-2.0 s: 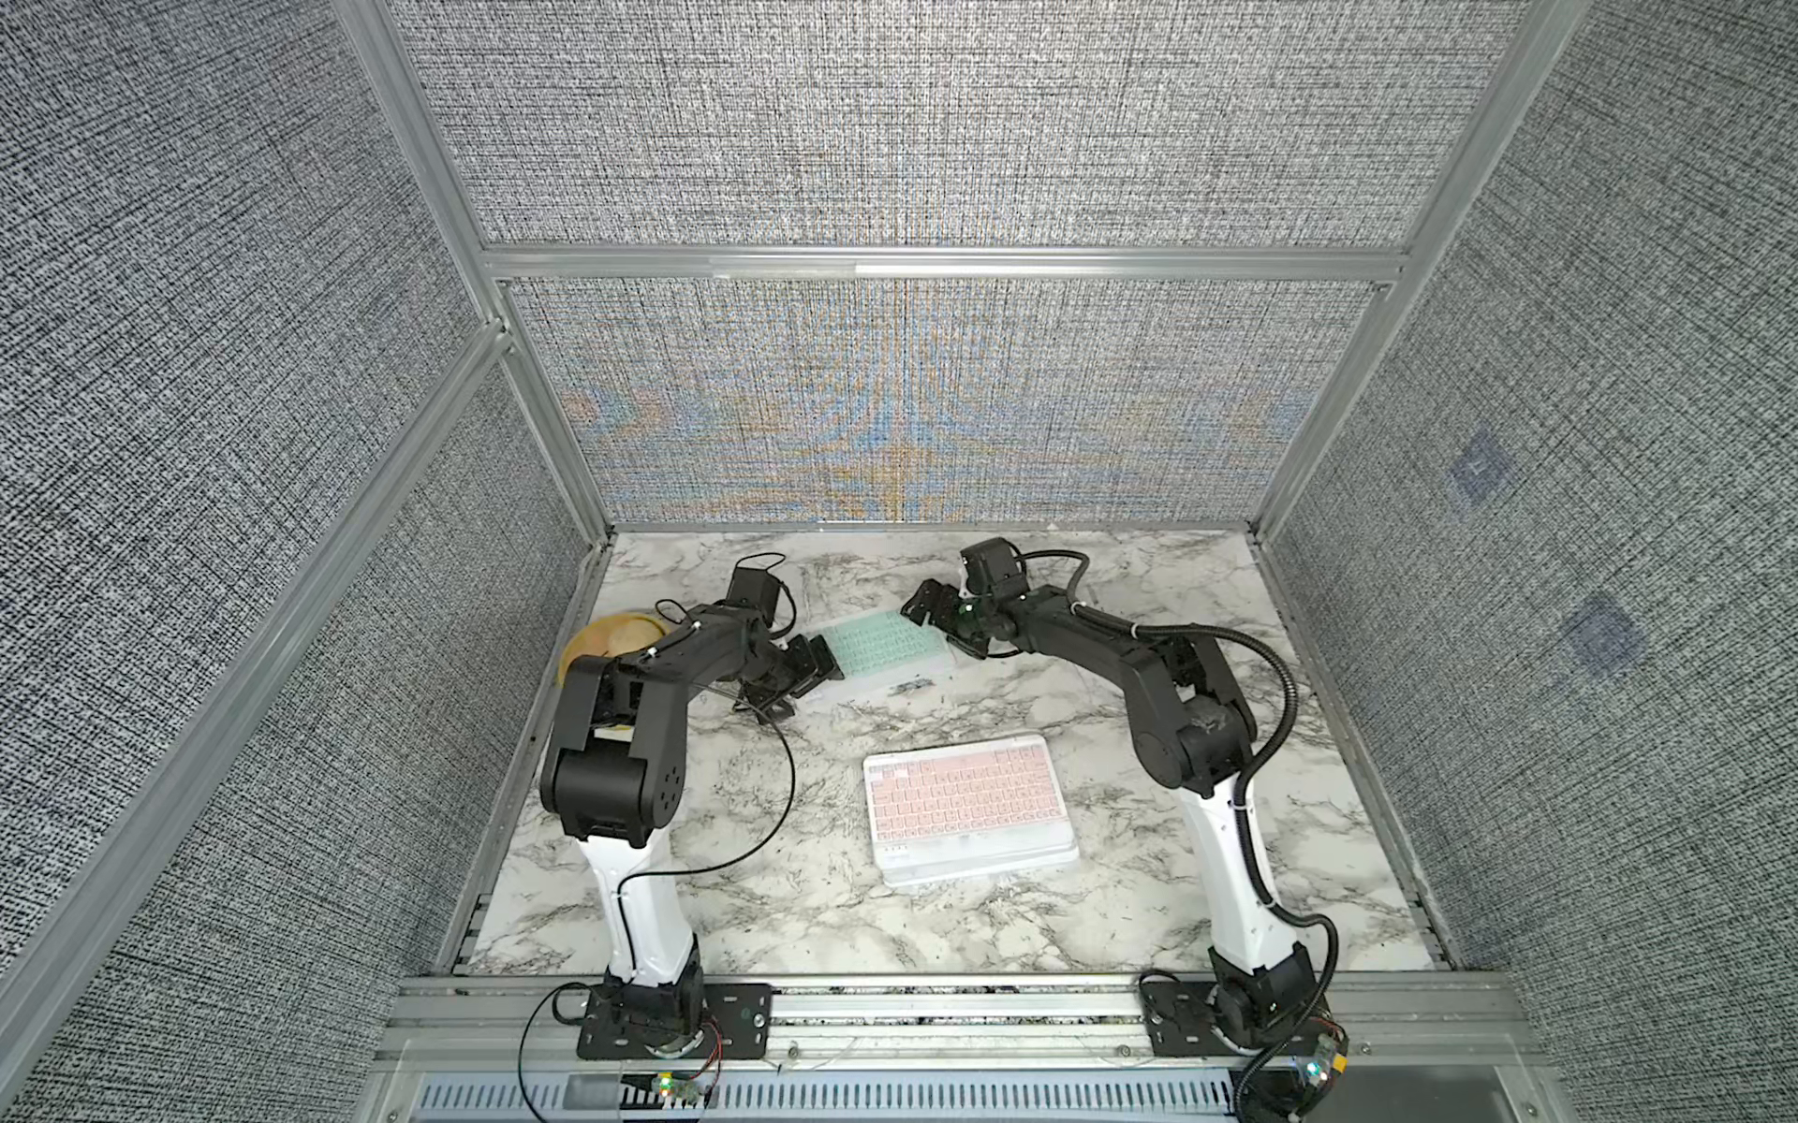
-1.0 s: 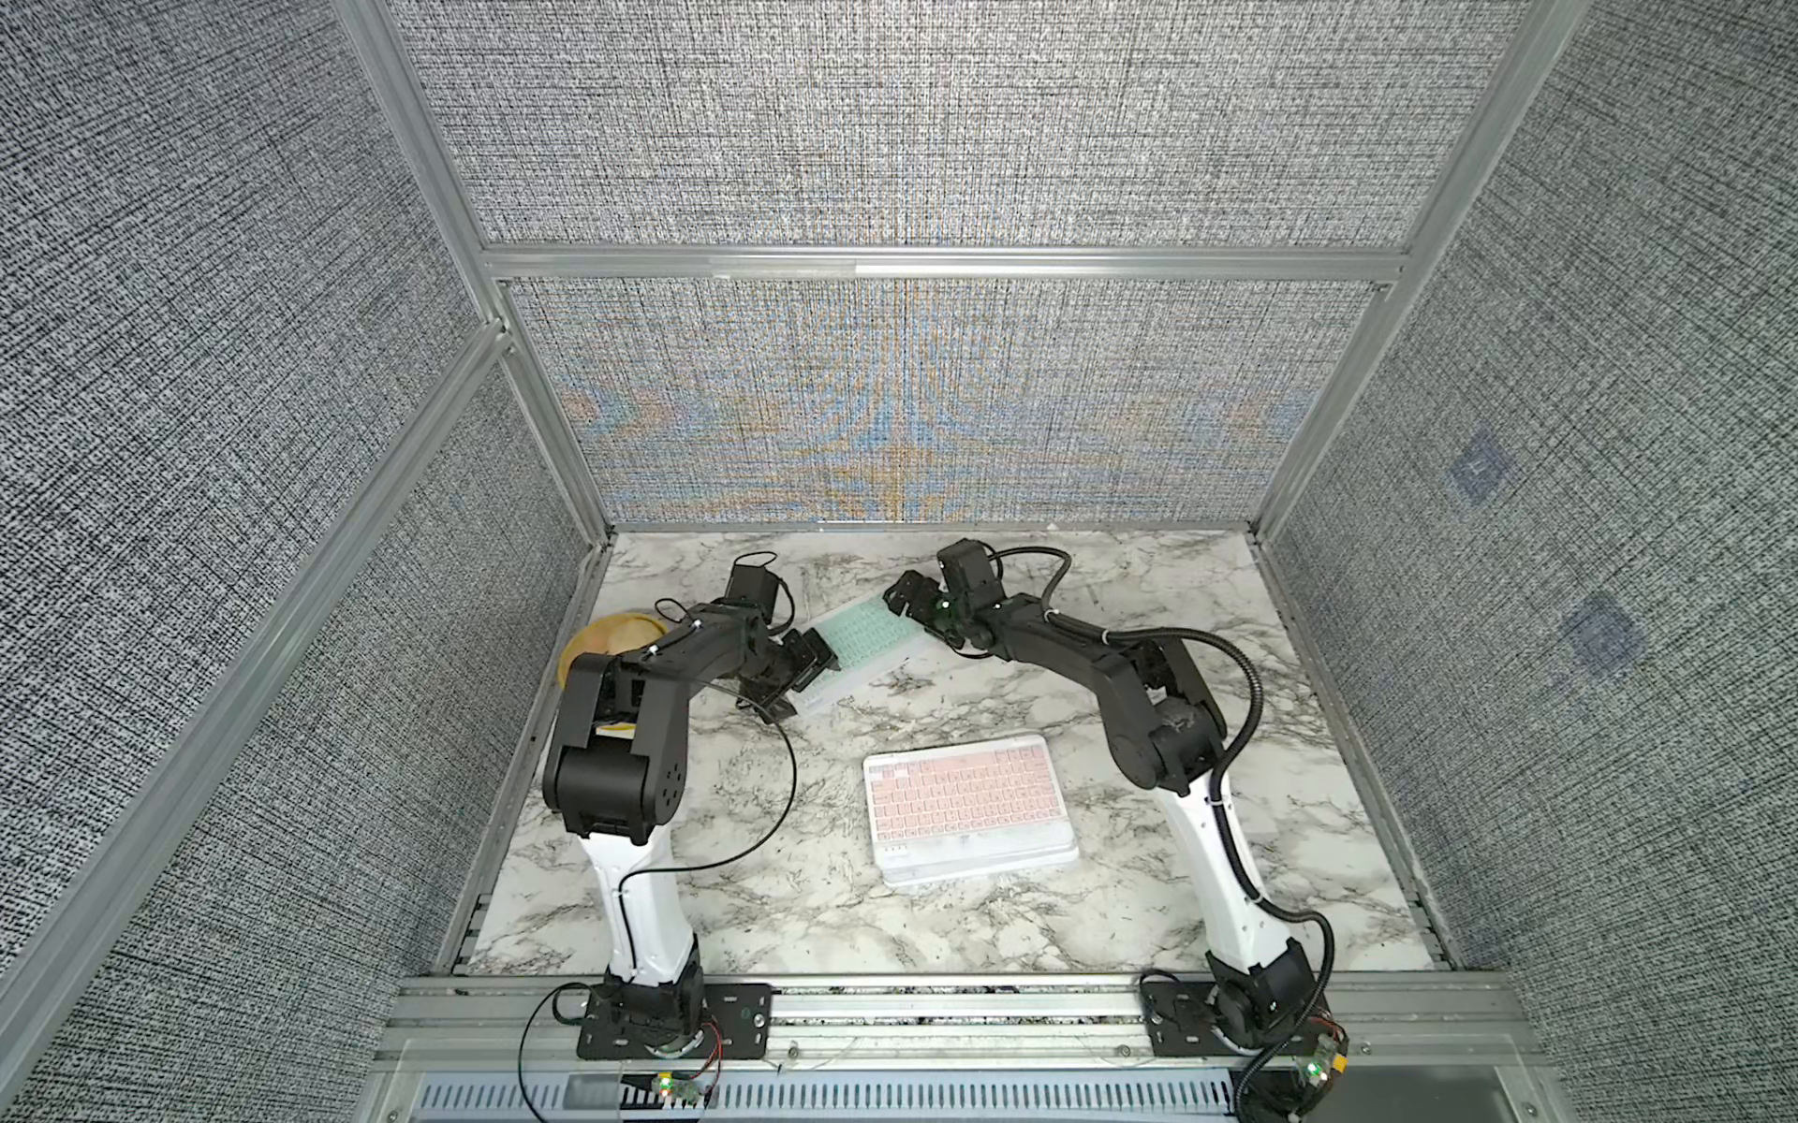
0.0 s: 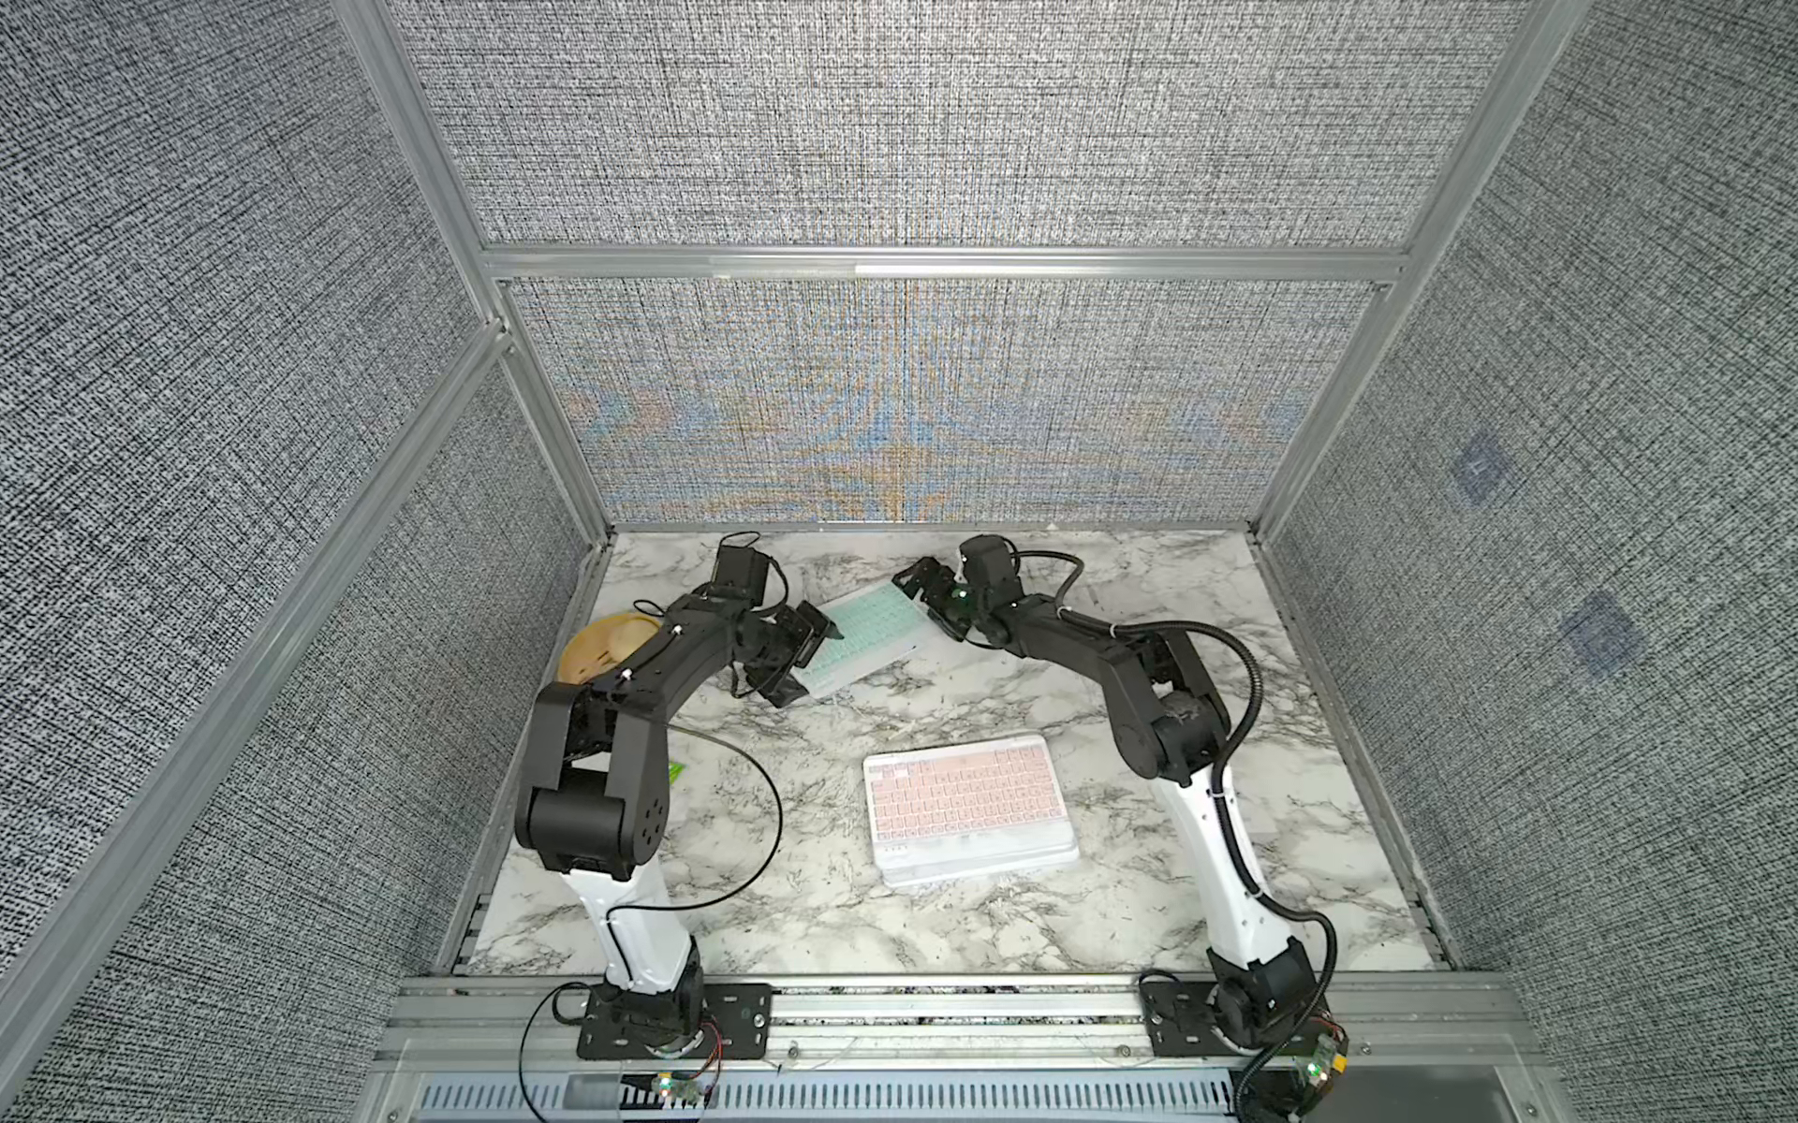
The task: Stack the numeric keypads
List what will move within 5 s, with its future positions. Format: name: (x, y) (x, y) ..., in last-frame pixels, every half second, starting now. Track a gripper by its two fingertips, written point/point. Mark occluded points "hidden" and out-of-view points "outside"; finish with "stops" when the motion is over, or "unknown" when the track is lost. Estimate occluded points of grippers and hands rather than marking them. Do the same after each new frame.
mint green and white keypad: (860, 634) (775, 699) (775, 699) (775, 699) (811, 689) (870, 672) (882, 668) (882, 668) (855, 679) (839, 678) (837, 677)
left gripper: (837, 626)/(795, 696) (888, 536)/(863, 581) (770, 632)/(719, 691) (753, 674)/(689, 730) (782, 671)/(718, 724) (835, 652)/(778, 701) (850, 658)/(792, 696) (856, 655)/(797, 694) (875, 632)/(832, 680) (852, 628)/(804, 679) (819, 669)/(759, 722)
right gripper: (896, 578)/(938, 629) (871, 609)/(899, 646) (865, 626)/(907, 660) (844, 656)/(898, 671) (868, 662)/(925, 673) (915, 655)/(974, 667) (913, 652)/(972, 661) (906, 660)/(963, 660) (887, 656)/(941, 662) (893, 652)/(949, 663) (874, 658)/(930, 667)

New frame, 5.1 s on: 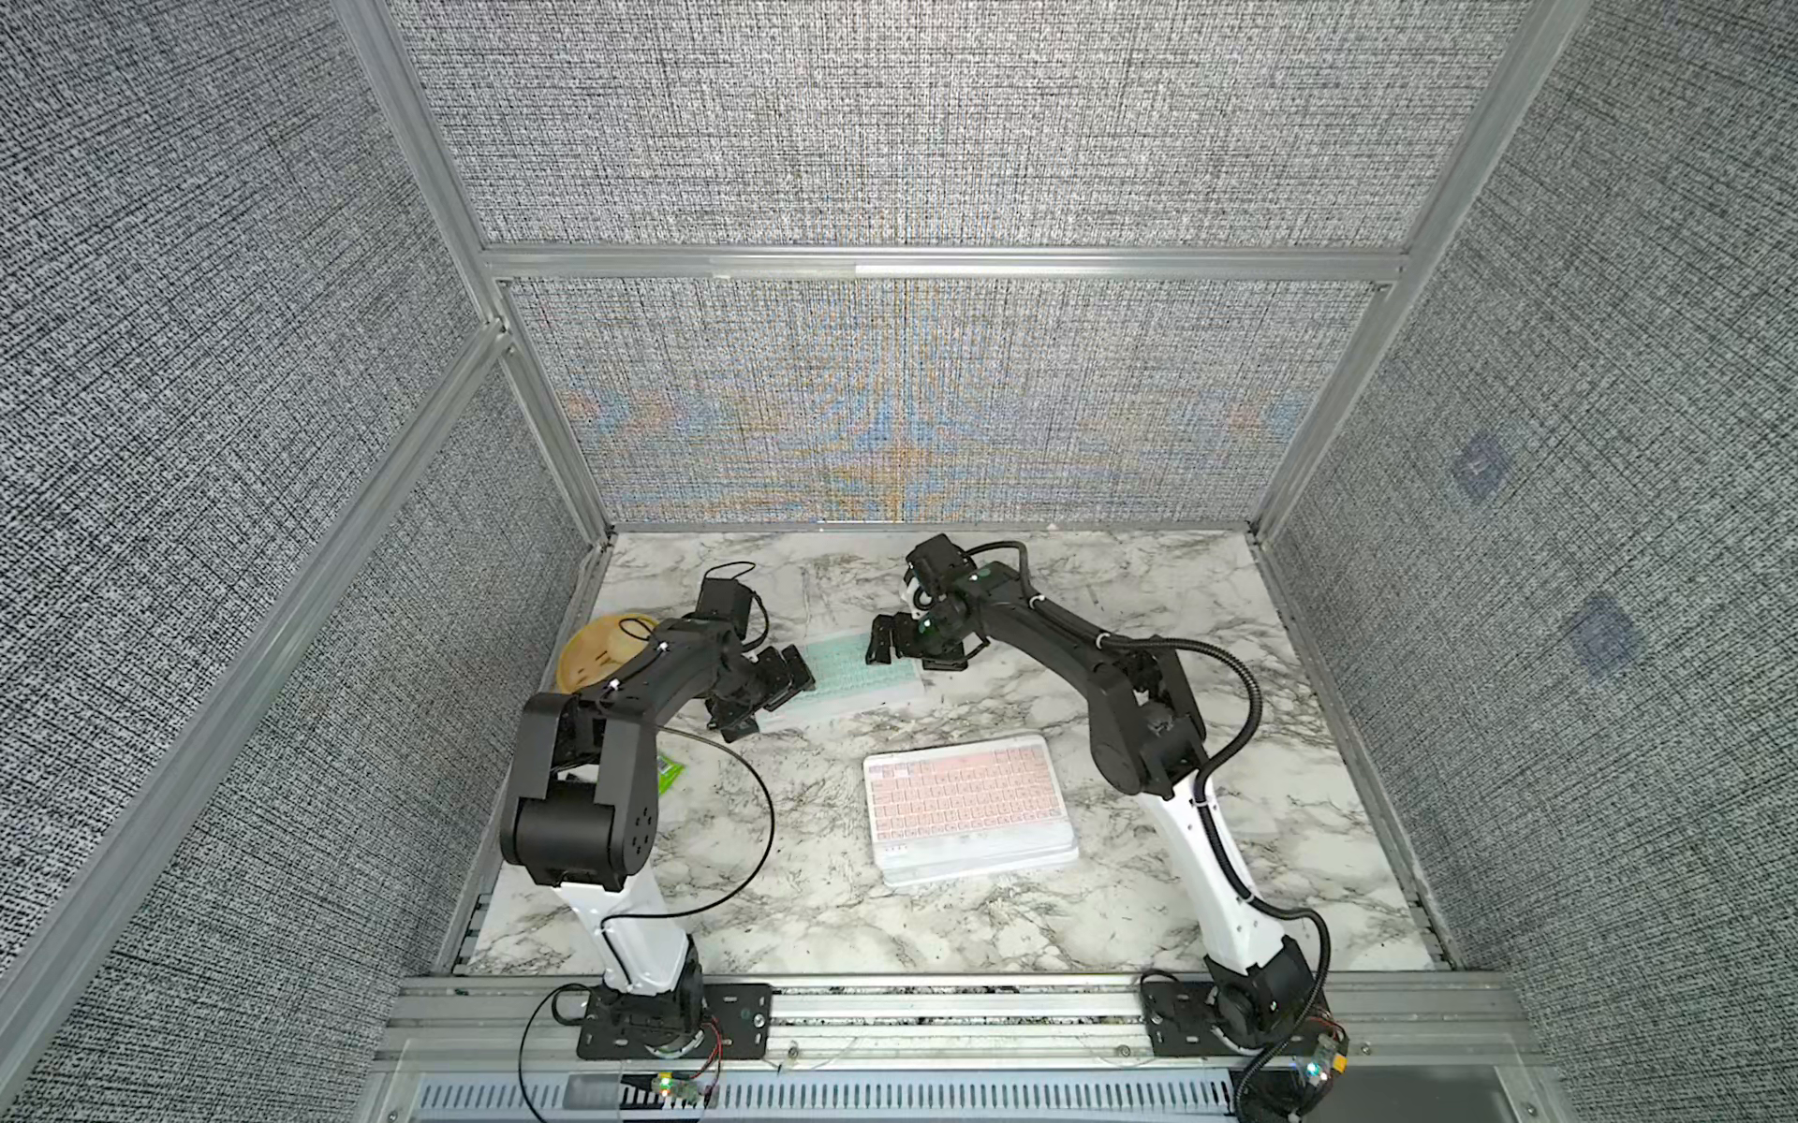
left gripper: (812, 679)/(750, 733) (805, 678)/(742, 728) (799, 678)/(733, 723) (792, 677)/(725, 719) (794, 677)/(731, 725) (800, 678)/(740, 733) (806, 679)/(750, 741) (815, 685)/(761, 750) (815, 694)/(760, 761) (816, 703)/(761, 771) (820, 709)/(770, 779)

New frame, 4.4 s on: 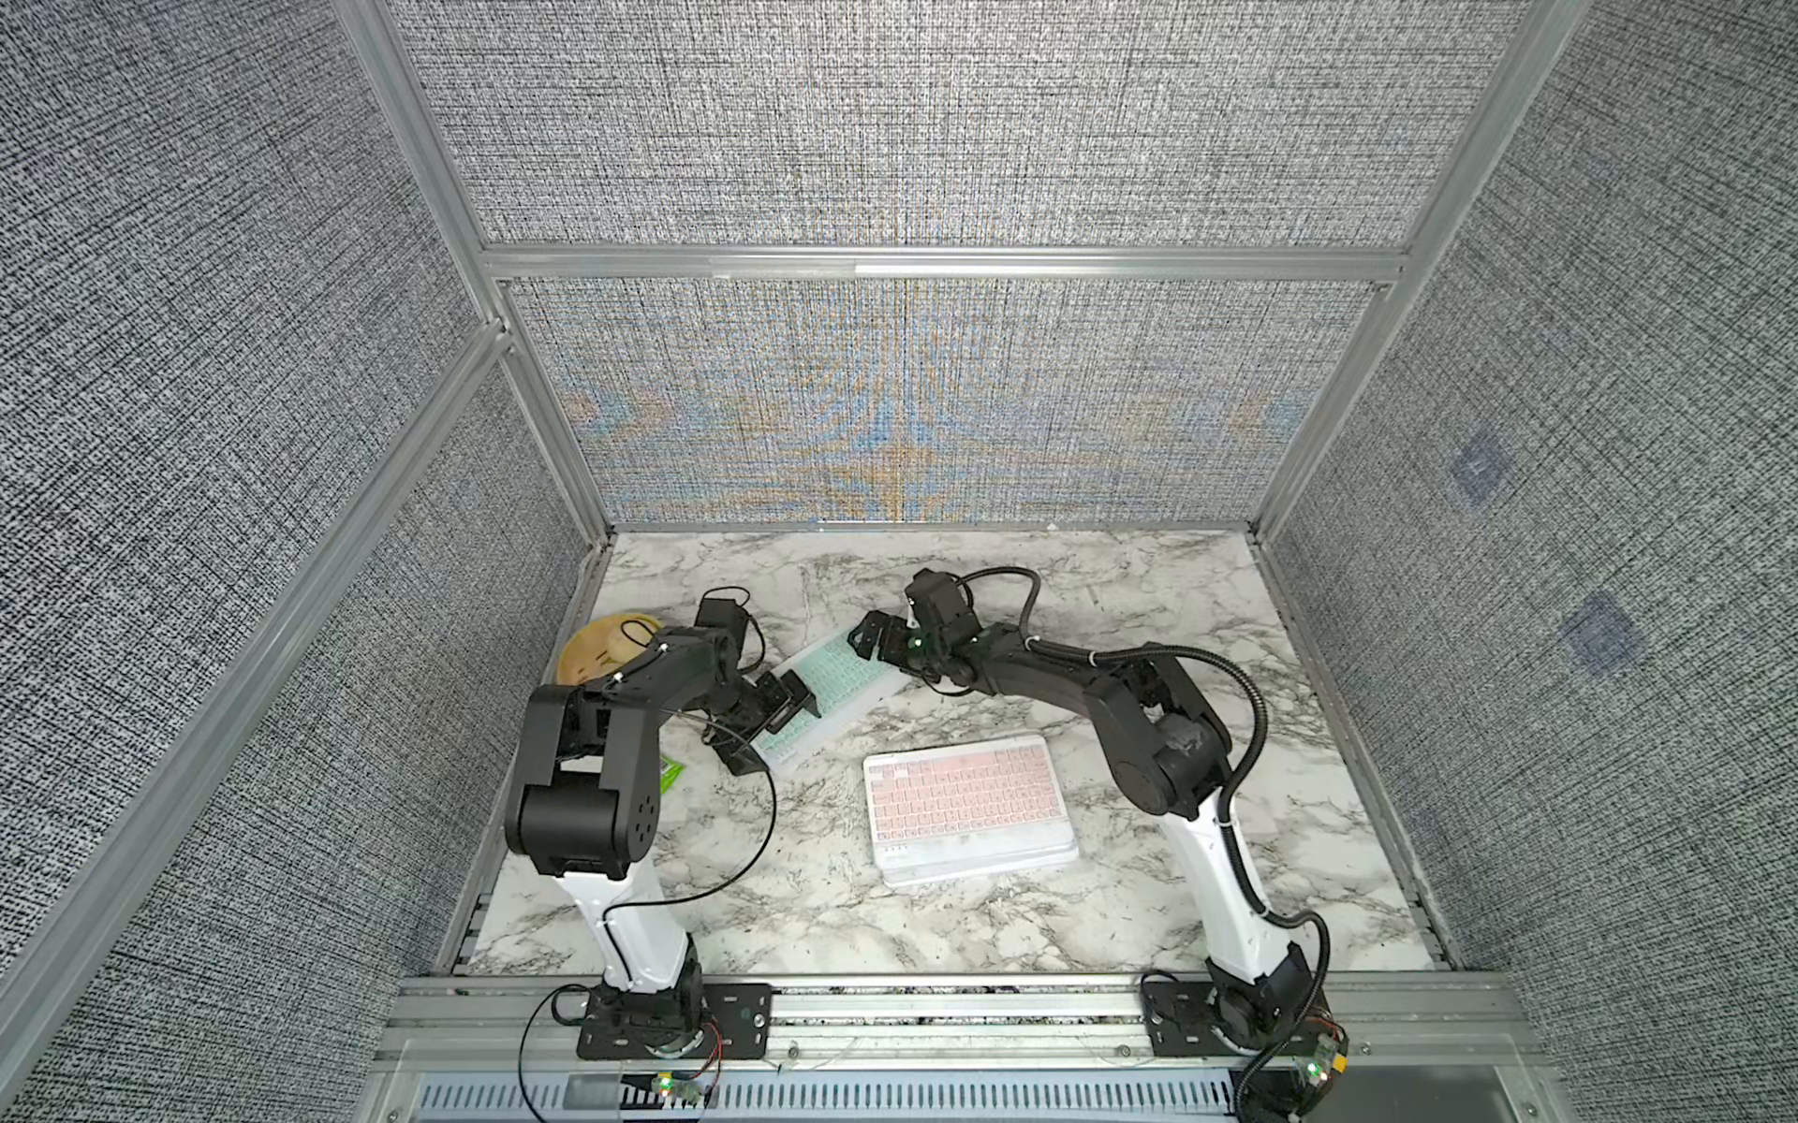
mint green and white keypad: (826, 691) (826, 699) (826, 707) (805, 723) (784, 738) (767, 750) (767, 750) (846, 677) (937, 590) stops
left gripper: (815, 702)/(759, 769) (819, 707)/(768, 778) (823, 713)/(778, 786) (800, 708)/(752, 781) (777, 703)/(726, 776) (757, 706)/(701, 780) (747, 741)/(677, 820) (832, 665)/(790, 736) (846, 636)/(797, 689) (851, 633)/(802, 688) (868, 617)/(820, 676)
right gripper: (851, 640)/(905, 674) (846, 639)/(899, 672) (840, 637)/(893, 671) (833, 649)/(882, 681) (826, 661)/(871, 691) (820, 672)/(863, 700) (820, 677)/(865, 702) (874, 660)/(919, 691) (914, 632)/(959, 665) (990, 568)/(1028, 608) (1007, 519)/(1033, 565)

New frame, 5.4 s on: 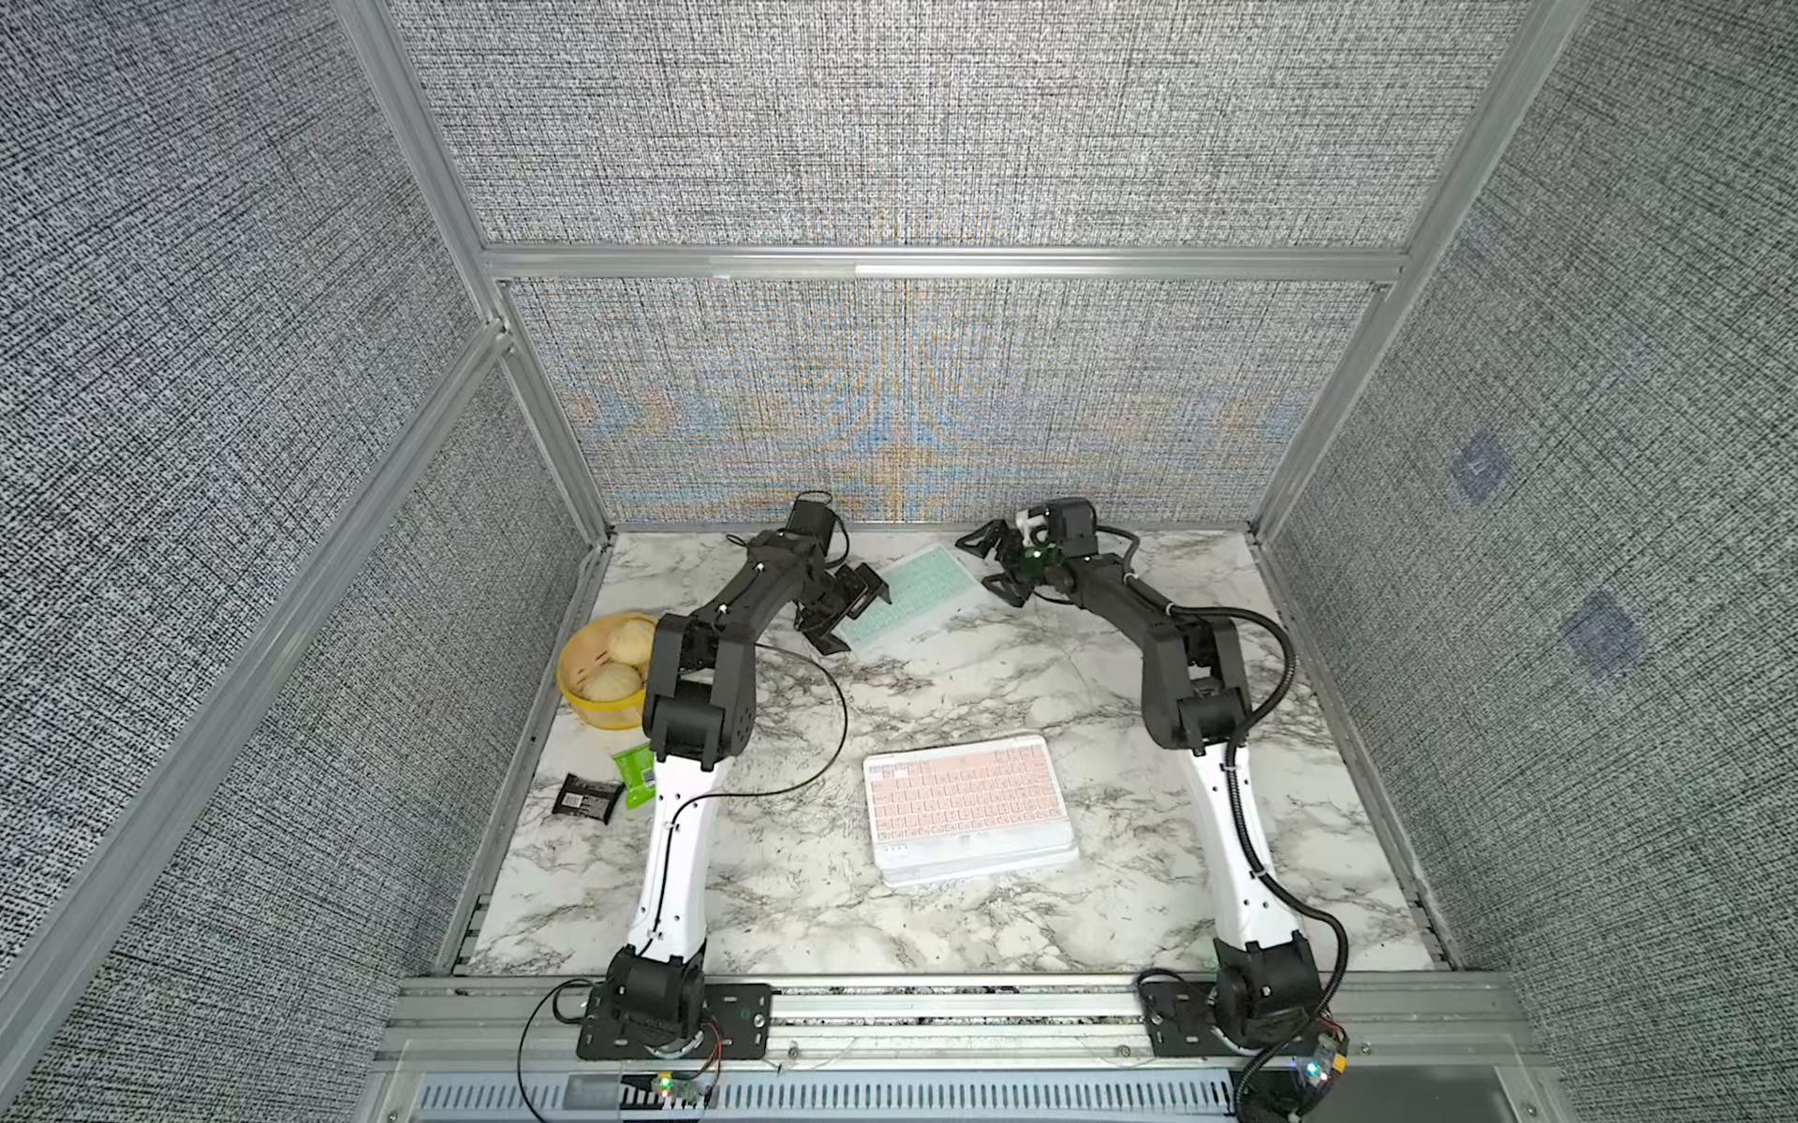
mint green and white keypad: (910, 598) (921, 620) (921, 620) (913, 626) (907, 634) (905, 637) (899, 640) (910, 622) (921, 604) (942, 578) (963, 553)
left gripper: (888, 590)/(843, 651) (882, 598)/(834, 649) (886, 612)/(832, 653) (886, 621)/(831, 660) (882, 629)/(829, 674) (879, 643)/(826, 688) (874, 637)/(820, 688) (879, 605)/(830, 656) (885, 573)/(840, 623) (921, 523)/(881, 565) (957, 502)/(926, 542)
right gripper: (958, 542)/(983, 581) (969, 604)/(1003, 643) (967, 594)/(1003, 631) (953, 594)/(997, 629) (950, 606)/(994, 643) (947, 612)/(989, 646) (941, 612)/(986, 646) (948, 604)/(989, 639) (955, 595)/(992, 632) (974, 581)/(996, 625) (988, 575)/(994, 623)

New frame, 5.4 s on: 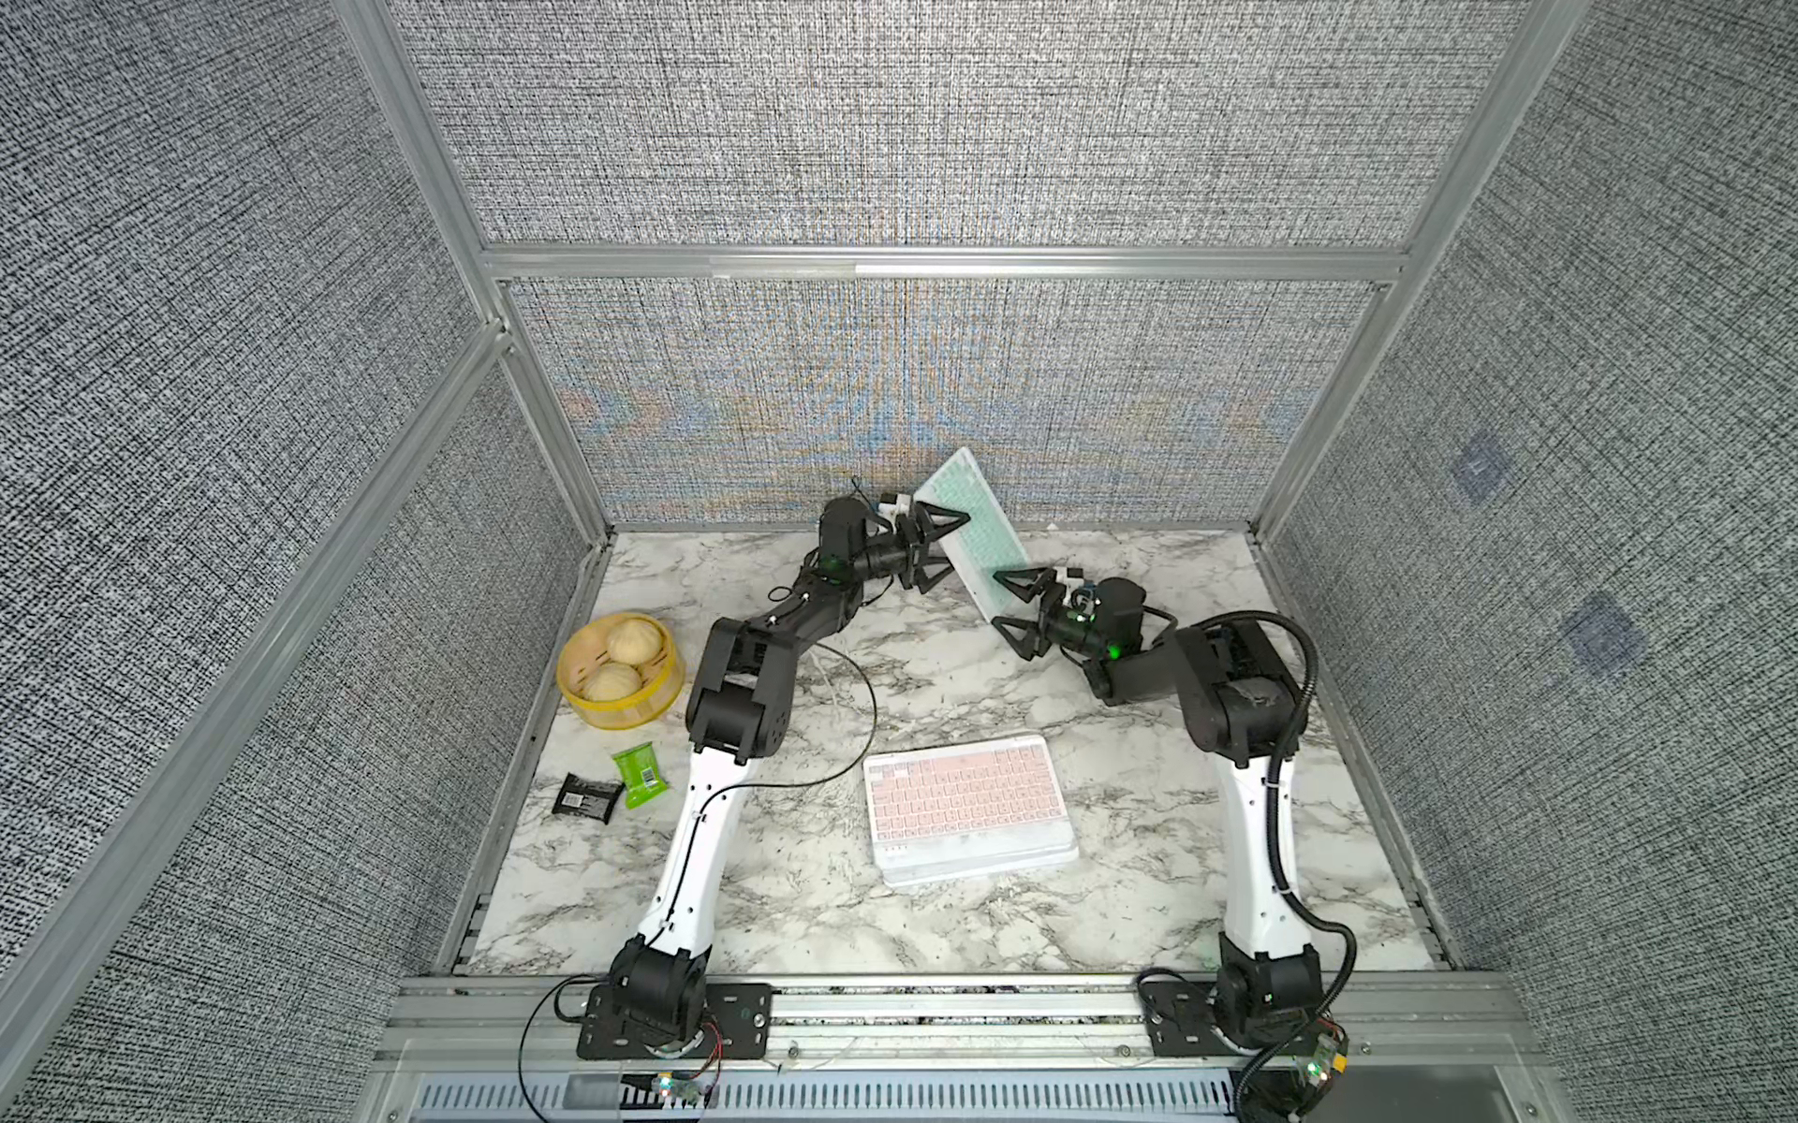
mint green and white keypad: (978, 533) (1000, 547) (1006, 553) (1006, 553) (1012, 543) (1023, 542) (1038, 544) (1047, 537) (1035, 544) (987, 545) (956, 568)
left gripper: (969, 517)/(950, 567) (963, 503)/(941, 554) (956, 504)/(934, 555) (955, 503)/(933, 553) (965, 495)/(944, 543) (976, 495)/(955, 542) (986, 500)/(967, 548) (986, 505)/(969, 550) (939, 492)/(922, 535) (930, 541)/(916, 583) (906, 564)/(898, 581)
right gripper: (992, 573)/(994, 623) (994, 566)/(997, 619) (1013, 543)/(1031, 599) (1015, 546)/(1037, 602) (1001, 549)/(1012, 604) (1006, 550)/(1007, 600) (1033, 552)/(1025, 591) (1052, 548)/(1046, 584) (1053, 550)/(1053, 579) (1001, 548)/(1009, 578) (970, 573)/(982, 610)

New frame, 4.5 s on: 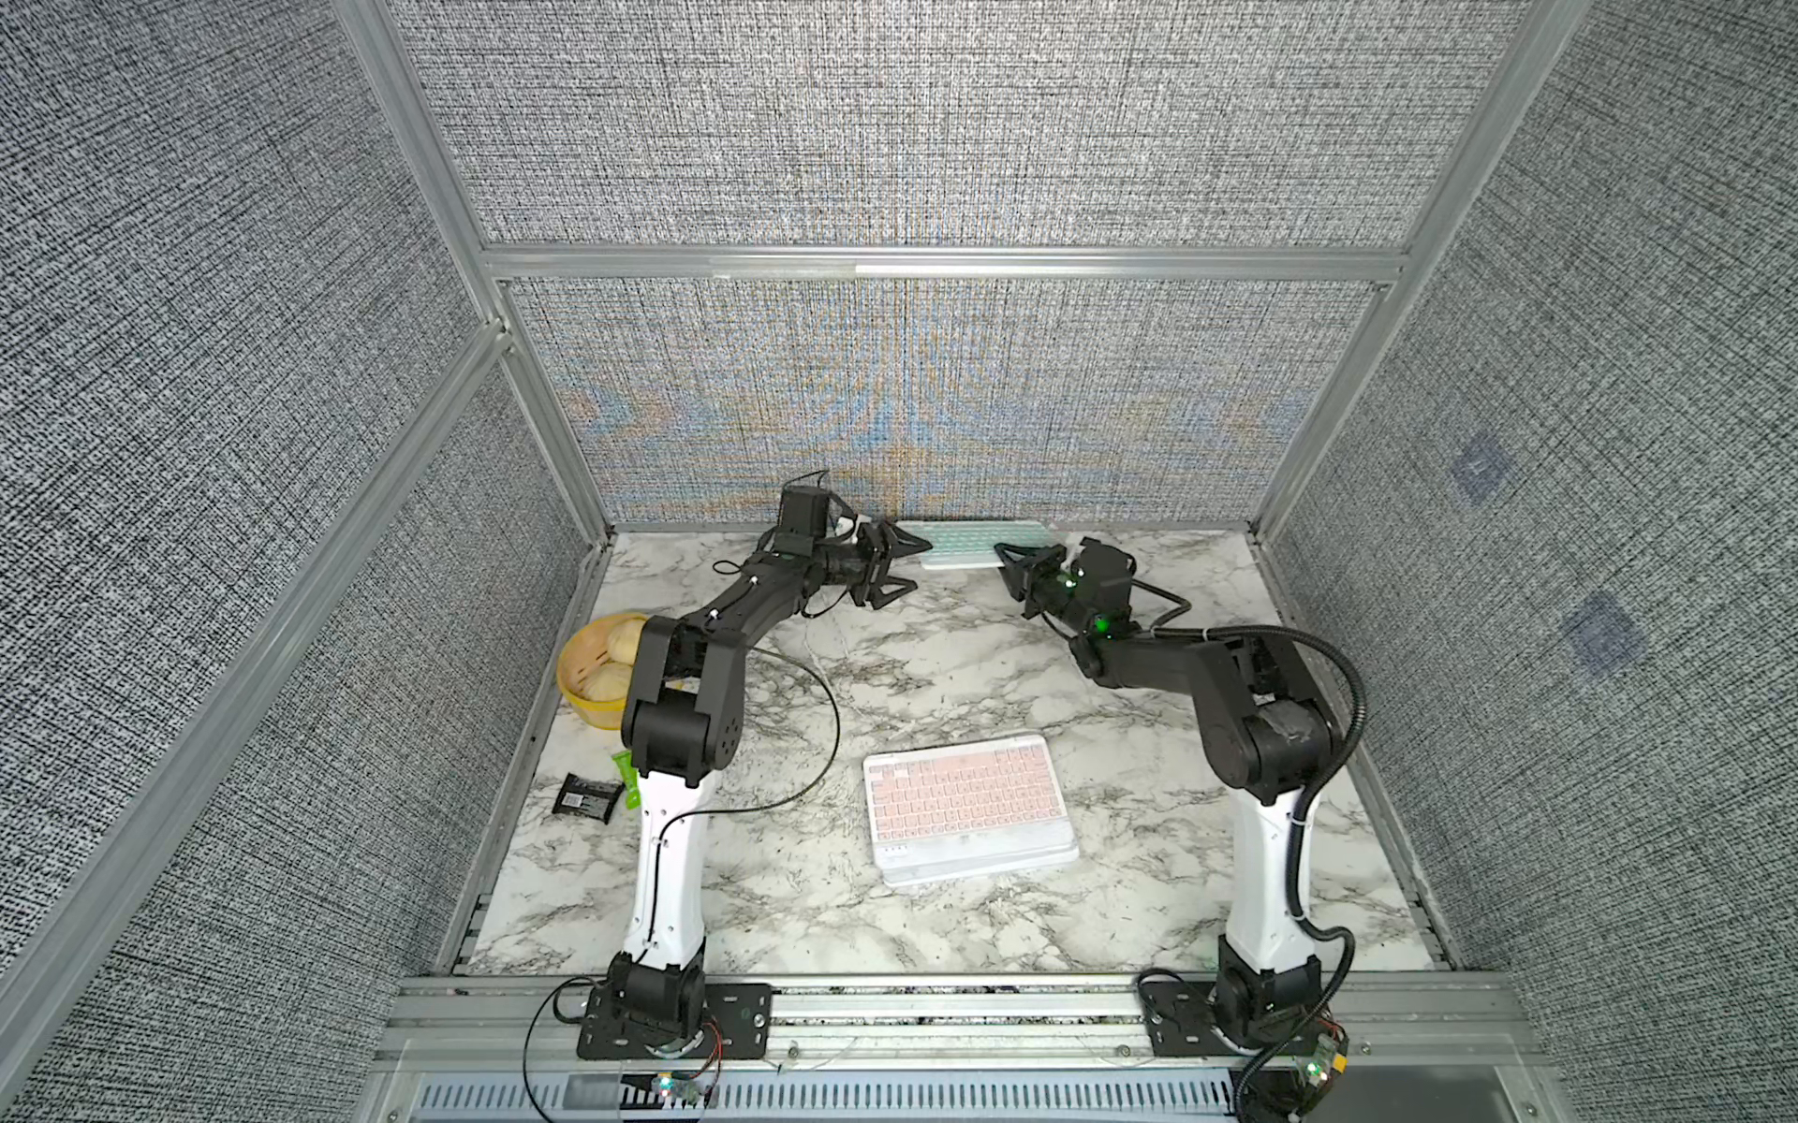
mint green and white keypad: (983, 545) (954, 570) (941, 578) (935, 646) (950, 755) (962, 774) (969, 786) stops
left gripper: (930, 545)/(916, 587) (905, 566)/(897, 580) (891, 567)/(888, 573) (874, 634)/(871, 643) (888, 738)/(885, 747) (904, 757)/(901, 765) (913, 766)/(910, 775) (918, 766)/(882, 800) (926, 765)/(867, 814) stops
right gripper: (997, 547)/(1006, 578) (968, 575)/(980, 612) (952, 595)/(955, 634) (1037, 640)/(1073, 688) (1031, 738)/(1082, 772) (1015, 762)/(1069, 790) (1006, 780)/(1062, 805) (1004, 780)/(1062, 806) (1001, 779)/(1062, 804) (998, 767)/(1060, 791) (996, 764)/(1057, 785)

